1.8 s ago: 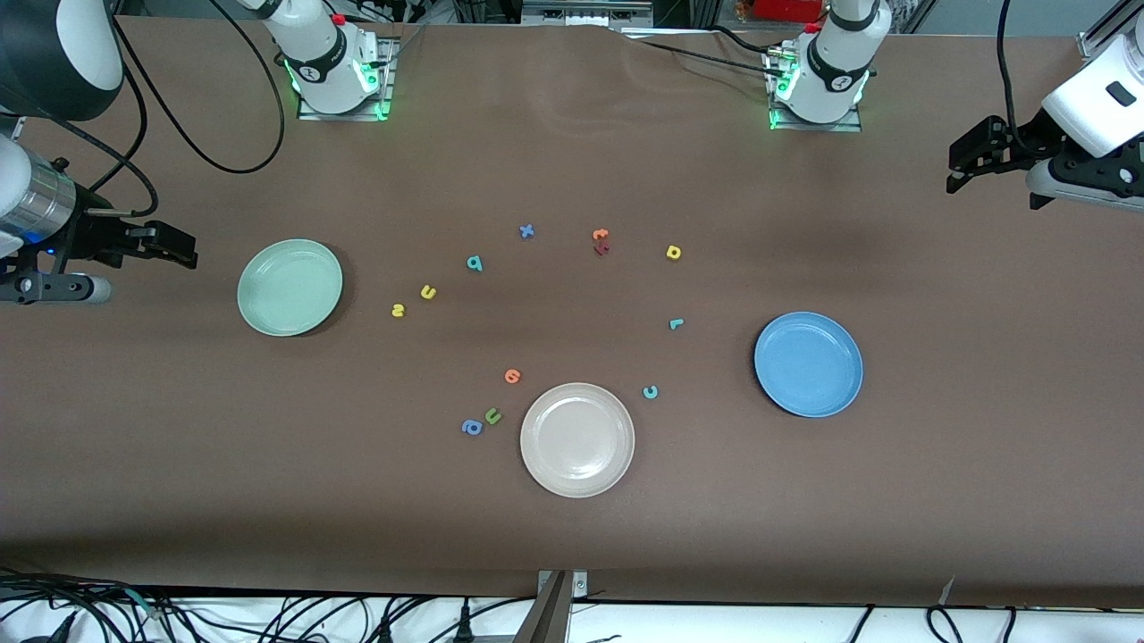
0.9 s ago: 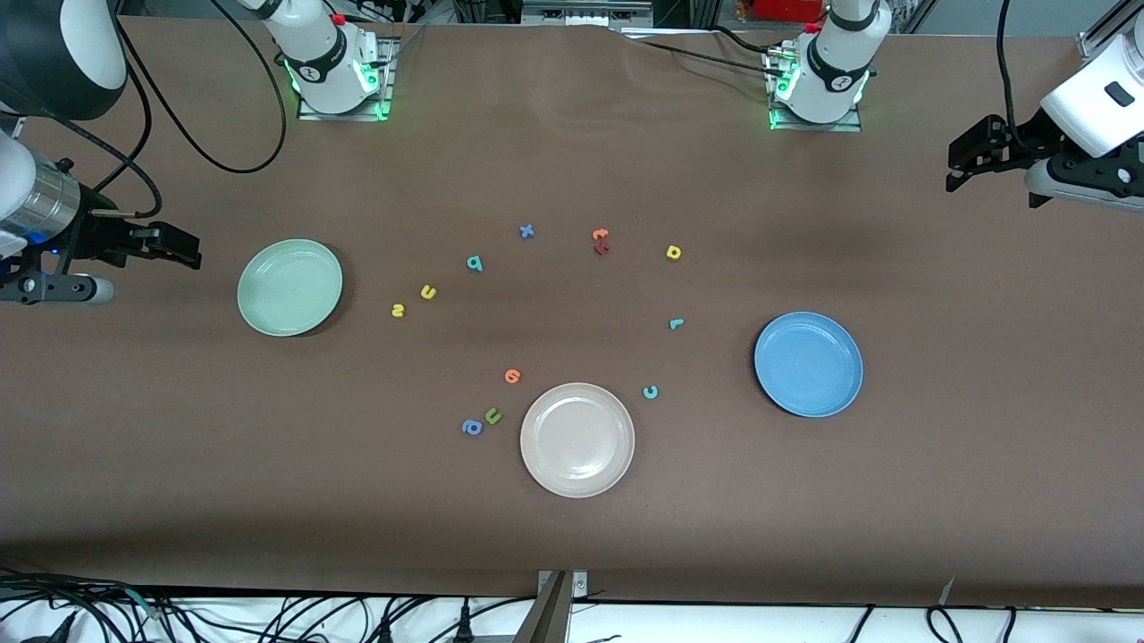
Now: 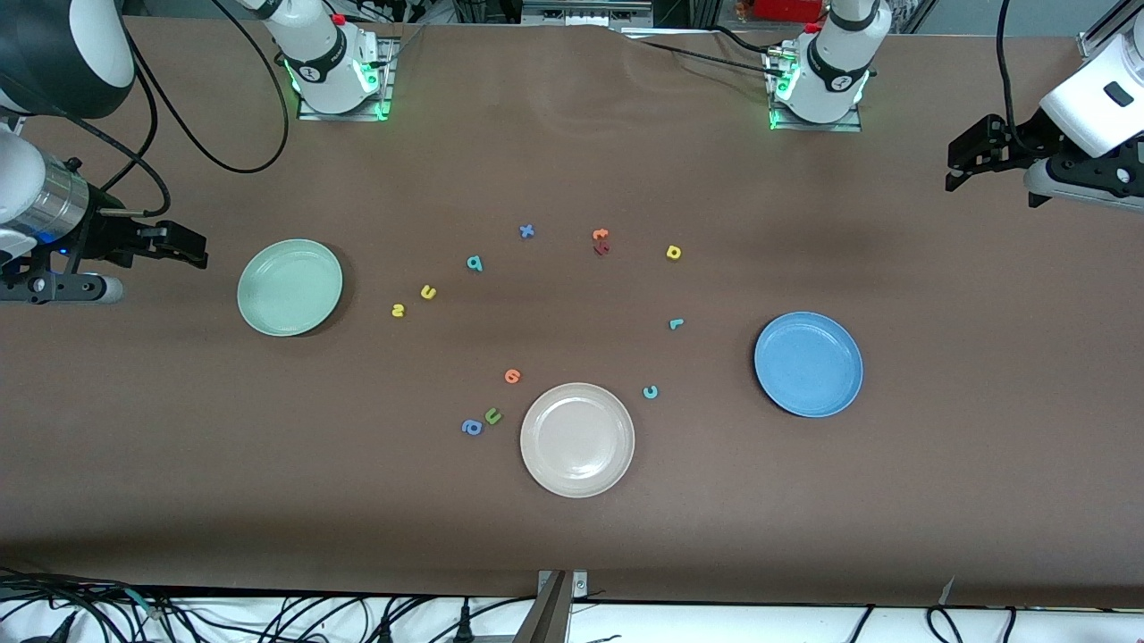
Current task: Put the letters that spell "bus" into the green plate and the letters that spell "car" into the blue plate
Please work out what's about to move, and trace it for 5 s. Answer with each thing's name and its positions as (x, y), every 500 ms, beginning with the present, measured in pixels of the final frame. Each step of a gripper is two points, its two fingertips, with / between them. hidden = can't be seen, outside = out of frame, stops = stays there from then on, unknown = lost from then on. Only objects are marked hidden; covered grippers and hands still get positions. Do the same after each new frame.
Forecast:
robot's left gripper: (950, 184)/(1026, 199) (948, 184)/(1024, 199) (949, 184)/(1025, 199) (949, 184)/(1026, 199) (948, 184)/(1024, 199) (944, 190)/(1019, 205) (943, 190)/(1017, 205) (921, 193)/(990, 209) (815, 243)/(875, 268) (706, 308)/(750, 335) (673, 309)/(710, 339)
robot's right gripper: (136, 262)/(204, 263) (135, 263)/(203, 263) (135, 263)/(203, 263) (135, 263)/(203, 263) (135, 263)/(203, 263) (136, 263)/(203, 263) (136, 263)/(203, 263) (136, 263)/(203, 263) (190, 272)/(253, 276) (293, 313)/(350, 317) (336, 311)/(384, 314)

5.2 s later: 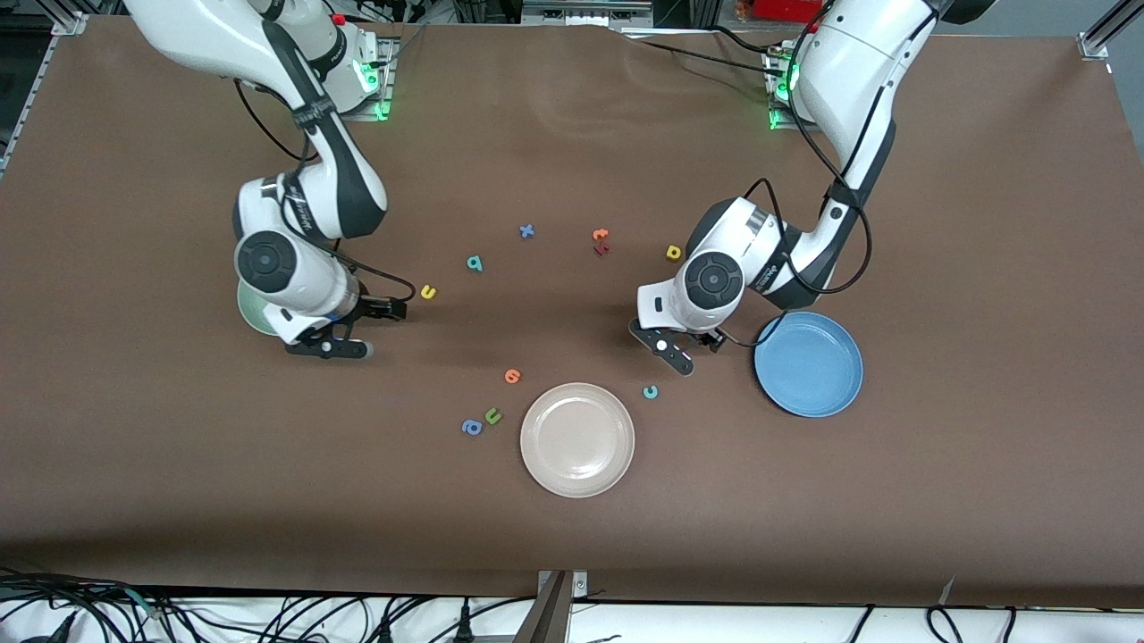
robot's left gripper: (666, 307)/(702, 337) (669, 313)/(692, 332) (674, 319)/(681, 325) (681, 317)/(687, 322) (762, 337)/(769, 342) (807, 346)/(825, 362) (769, 320)/(810, 352) (726, 288)/(771, 307) (704, 273)/(748, 282) (678, 264)/(722, 271) (651, 234)/(693, 244)
robot's right gripper: (349, 313)/(396, 316) (369, 316)/(411, 319) (383, 313)/(416, 317) (394, 314)/(409, 315) (396, 315)/(406, 316) (344, 306)/(355, 308) (267, 299)/(278, 299) (258, 299)/(270, 298) (250, 300)/(292, 299) (345, 287)/(391, 297) (408, 290)/(445, 305)

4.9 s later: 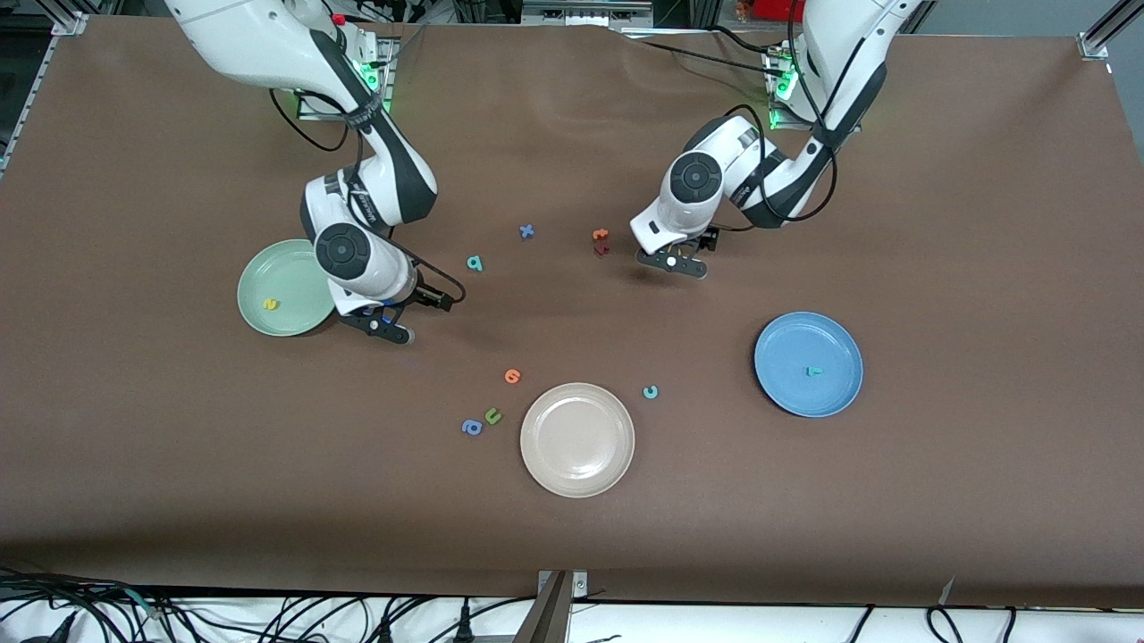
robot's left gripper: (653, 236)/(695, 246) (660, 242)/(691, 253) (666, 246)/(678, 251) (682, 256)/(695, 260) (744, 298)/(758, 304) (792, 331)/(806, 338) (774, 334)/(814, 357) (704, 334)/(750, 357) (648, 347)/(691, 372) (629, 371)/(667, 399) (635, 377)/(662, 399)
robot's right gripper: (404, 289)/(442, 304) (415, 286)/(449, 302) (412, 289)/(443, 303) (413, 290)/(442, 304) (418, 292)/(438, 302) (423, 295)/(433, 300) (421, 292)/(432, 297) (347, 287)/(360, 291) (284, 288)/(297, 289) (283, 288)/(300, 289) (267, 288)/(313, 293)

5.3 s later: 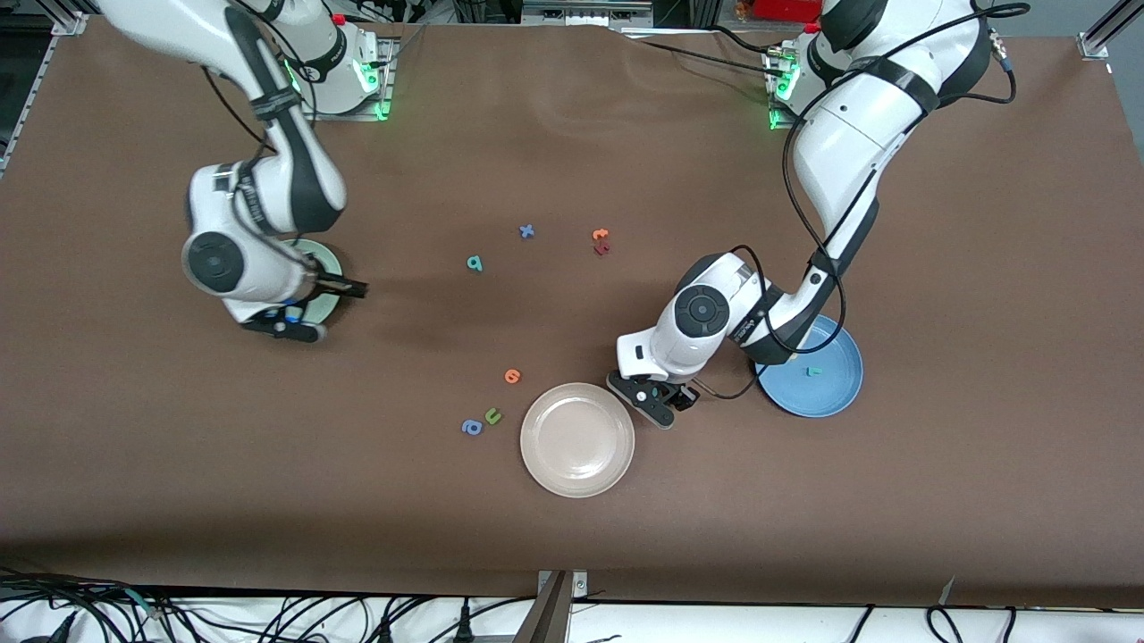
robot's left gripper: (639, 379)/(665, 400) (651, 386)/(662, 395) (703, 387)/(716, 395) (795, 376)/(808, 383) (784, 348)/(828, 373) (829, 289)/(890, 314) (911, 247)/(986, 262) (920, 223)/(993, 233) (927, 215)/(998, 223) (922, 211)/(993, 219) (931, 212)/(1002, 219)
robot's right gripper: (311, 279)/(358, 289) (422, 256)/(463, 275) (452, 257)/(495, 264) (457, 259)/(497, 255) (462, 260)/(487, 256) (464, 264)/(487, 260) (468, 264)/(481, 262) (429, 272)/(442, 271) (325, 272)/(340, 272) (303, 265)/(316, 264) (285, 272)/(327, 270)

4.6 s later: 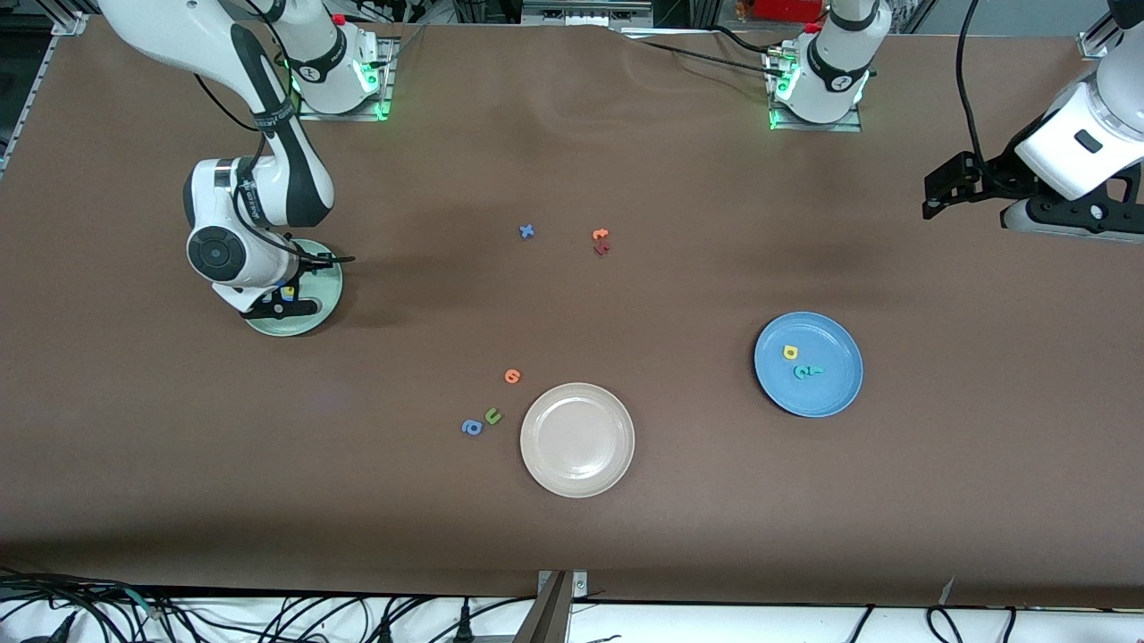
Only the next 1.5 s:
robot's right gripper: (302, 266)/(318, 265) (277, 278)/(325, 275) (219, 278)/(279, 275) (159, 263)/(228, 262)

